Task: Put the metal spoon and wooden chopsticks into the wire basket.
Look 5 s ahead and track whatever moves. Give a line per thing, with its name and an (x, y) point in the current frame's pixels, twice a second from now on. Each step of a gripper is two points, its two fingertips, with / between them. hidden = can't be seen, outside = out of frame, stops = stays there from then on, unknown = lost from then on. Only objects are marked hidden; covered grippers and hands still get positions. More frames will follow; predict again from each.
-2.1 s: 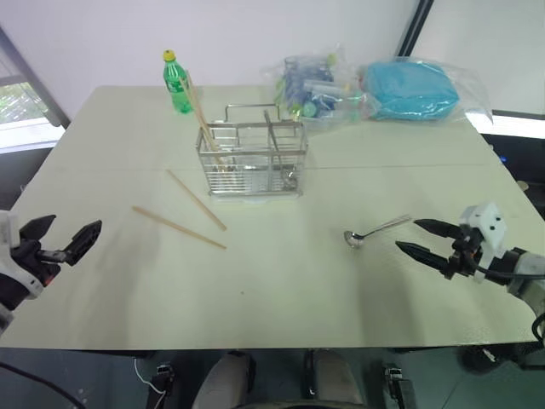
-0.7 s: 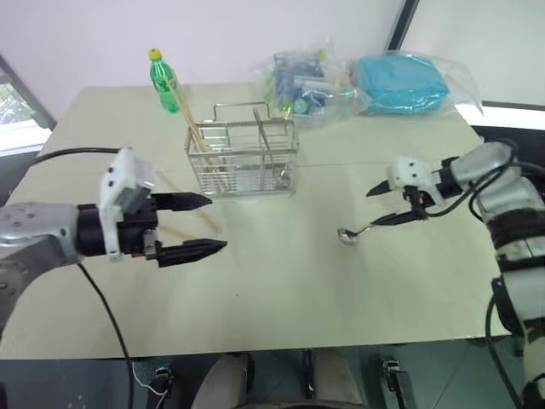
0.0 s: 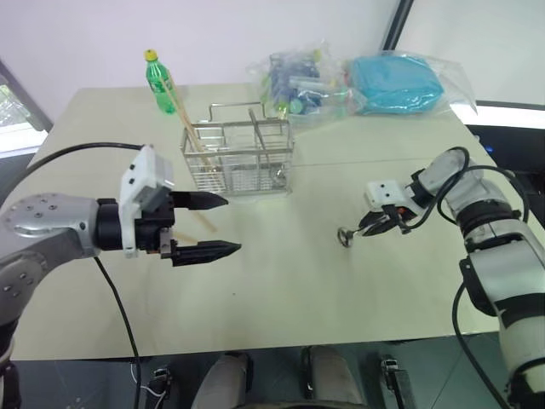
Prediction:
metal spoon: (367, 228) (358, 222) (335, 174) (284, 60) (269, 100) (276, 140) (277, 142) stops
wooden chopstick: (168, 230) (168, 230) (168, 230) (166, 230) (164, 231) (166, 230) (172, 228) (177, 226) (152, 189) (122, 144) (77, 45)
wooden chopstick: (185, 202) (185, 202) (185, 202) (183, 202) (181, 202) (184, 201) (189, 200) (195, 199) stops
left gripper: (229, 202)/(242, 246) (220, 182)/(236, 224) (210, 164)/(229, 201) (196, 131)/(221, 164) (177, 101)/(209, 130) (159, 116)/(191, 136) (134, 167)/(164, 169) (109, 217)/(136, 201) (89, 171)/(108, 160) (58, 107)/(70, 103) (4, 0)/(11, 0)
right gripper: (359, 227)/(362, 235) (350, 221)/(352, 225) (327, 168)/(328, 173) (278, 48)/(277, 53) (272, 79)/(259, 83) (289, 108)/(265, 119) (294, 153)/(280, 179) (299, 199)/(295, 239) (303, 199)/(296, 237) (306, 195)/(299, 232) (313, 187)/(302, 220)

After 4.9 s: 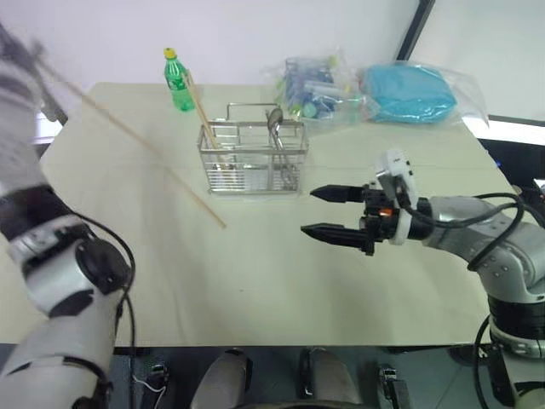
wooden chopstick: (97, 107) (140, 74) (220, 111) (224, 118) (228, 121) (233, 121) (232, 122) (230, 123) (236, 122) (233, 122) (231, 122)
wooden chopstick: (197, 199) (194, 199) (190, 200) (190, 200) (189, 200) (192, 199) (190, 201) (180, 181) (156, 66) (187, 65) (214, 85)
left gripper: (32, 56)/(39, 58) (97, 22)/(106, 24) (214, 50)/(225, 54) (183, 94)/(211, 94) (150, 146)/(184, 140) (152, 193)/(180, 180) (160, 186)/(177, 177) (159, 156)/(164, 154) (128, 26)/(134, 26) (171, 21)/(177, 22) (210, 56)/(216, 58)
right gripper: (309, 193)/(301, 228) (320, 183)/(305, 214) (328, 178)/(308, 206) (324, 177)/(307, 206) (320, 177)/(303, 206) (318, 179)/(301, 209) (325, 175)/(307, 203) (326, 174)/(307, 201) (327, 170)/(308, 198) (329, 168)/(309, 194) (335, 168)/(313, 192)

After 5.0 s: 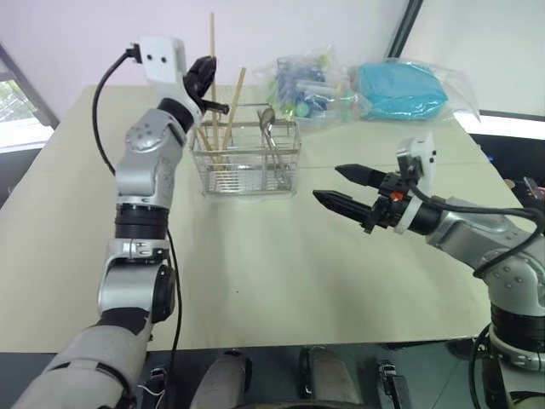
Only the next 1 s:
wooden chopstick: (231, 122) (228, 129) (220, 129)
wooden chopstick: (214, 85) (216, 115) (207, 115)
left gripper: (210, 56)/(216, 58) (187, 63)/(230, 69) (124, 83)/(160, 126)
right gripper: (335, 168)/(313, 192) (333, 167)/(312, 191) (355, 146)/(335, 172)

